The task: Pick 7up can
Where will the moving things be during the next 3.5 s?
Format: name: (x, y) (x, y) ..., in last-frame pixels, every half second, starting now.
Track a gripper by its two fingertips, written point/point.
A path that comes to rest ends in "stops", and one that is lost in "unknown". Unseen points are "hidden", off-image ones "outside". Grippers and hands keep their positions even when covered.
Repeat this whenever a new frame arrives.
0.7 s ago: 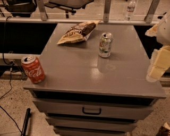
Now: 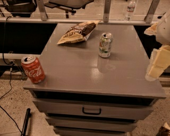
silver and green 7up can: (105, 45) (105, 45) (105, 45) (105, 45) (105, 45) (106, 44) (108, 42) (109, 39)
robot gripper: (150, 78)/(145, 33) (138, 63)/(136, 22) (126, 47)/(127, 11) (114, 48)/(118, 20) (108, 50)/(112, 28) (105, 49)/(108, 32) (105, 45)/(109, 30) (106, 41)/(110, 28)

